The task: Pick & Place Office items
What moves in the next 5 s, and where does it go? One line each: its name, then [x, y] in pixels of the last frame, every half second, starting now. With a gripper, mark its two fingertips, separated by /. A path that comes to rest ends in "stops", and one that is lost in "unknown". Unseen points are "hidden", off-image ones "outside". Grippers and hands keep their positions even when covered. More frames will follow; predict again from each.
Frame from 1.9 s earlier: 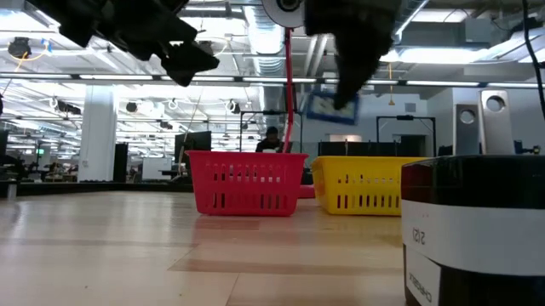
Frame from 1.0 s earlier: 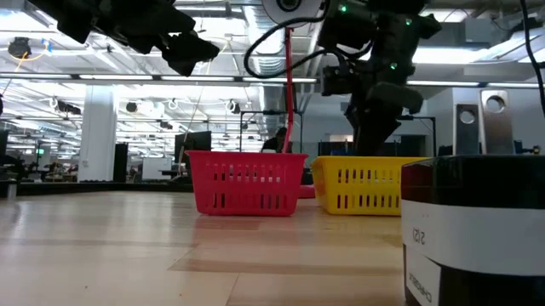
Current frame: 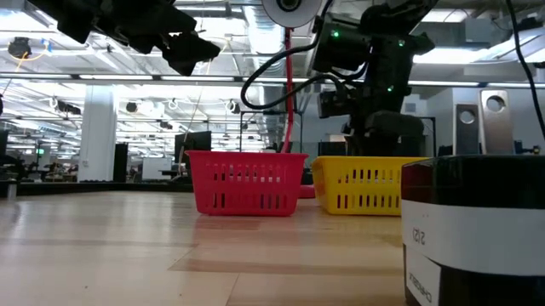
black charger with white label: [482, 228] [482, 228] [482, 228] [482, 228] [482, 228] [482, 228] [473, 228] [406, 178] [304, 95] [203, 12] [216, 21]
robot's left gripper: [218, 51]/[196, 27] [218, 51]/[196, 28] [218, 50]/[196, 26] [218, 50]/[196, 26] [218, 50]/[196, 26] [218, 50]/[196, 26] [218, 50]/[196, 26] [218, 50]/[197, 25] outside [211, 5]/outside [231, 7]/outside
robot's right gripper: [358, 188]/[355, 186] [349, 153]/[347, 152] [357, 89]/[351, 103] outside/[370, 76] outside/[462, 166] outside/[458, 286] outside/[410, 264] [422, 119]/[400, 134] outside/[239, 37] outside/[210, 18] outside/[211, 12]

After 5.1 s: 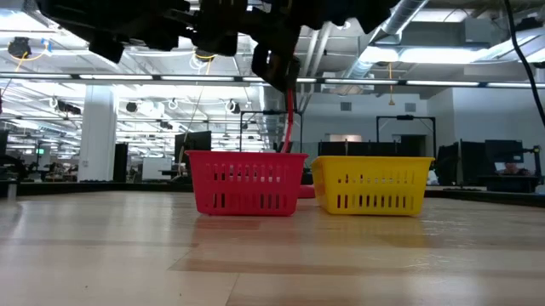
black charger with white label: [219, 23] [222, 11] [223, 17] [222, 15] [221, 15] [226, 49] [231, 82] [235, 113] [230, 131] [225, 150] [225, 161]
robot's left gripper: [237, 10]/outside outside outside outside outside [221, 7]/outside [251, 71]/[234, 66] [239, 113]/[227, 107] [232, 136]/[222, 128] [235, 152]/[226, 145] [234, 157]/[226, 154]
robot's right gripper: outside/[215, 19] outside/[217, 24] outside/[216, 22] outside/[211, 7] outside/[211, 15] outside/[213, 26] [324, 28]/[316, 74] [343, 95]/[349, 117] [331, 108]/[338, 126] [326, 119]/[334, 136] [326, 118]/[333, 135]

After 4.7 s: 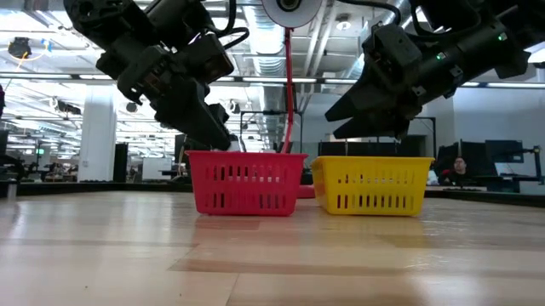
black charger with white label: [227, 154] [224, 166] [223, 174] [224, 175] [226, 184] [227, 191] stops
robot's left gripper: [236, 153]/[228, 147] [234, 160]/[227, 158] [232, 162]/[223, 161] [233, 163]/[224, 163] [233, 162]/[223, 161] [240, 118]/[231, 113] [191, 69]/[185, 59] [160, 95]/[154, 85] [159, 88]/[153, 79] [152, 90]/[151, 81] [154, 95]/[152, 86]
robot's right gripper: [326, 118]/[333, 135] [326, 118]/[333, 135] [326, 118]/[333, 135] [326, 118]/[333, 135] [326, 119]/[334, 135] [332, 108]/[337, 124] [364, 94]/[366, 102] [396, 101]/[395, 111] [406, 101]/[403, 110] [418, 83]/[413, 95] [413, 94]/[412, 105]

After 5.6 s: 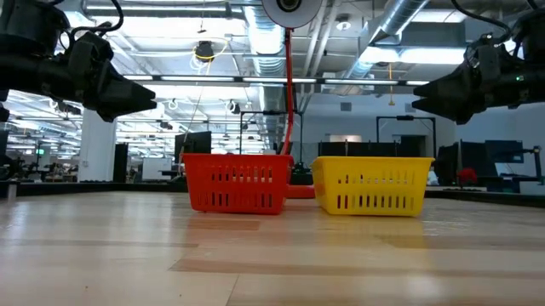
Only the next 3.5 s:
robot's left gripper: [157, 105]/[155, 97] [157, 111]/[156, 103] [157, 106]/[156, 98] [153, 99]/[151, 90] [154, 95]/[152, 86] [155, 90]/[153, 81] stops

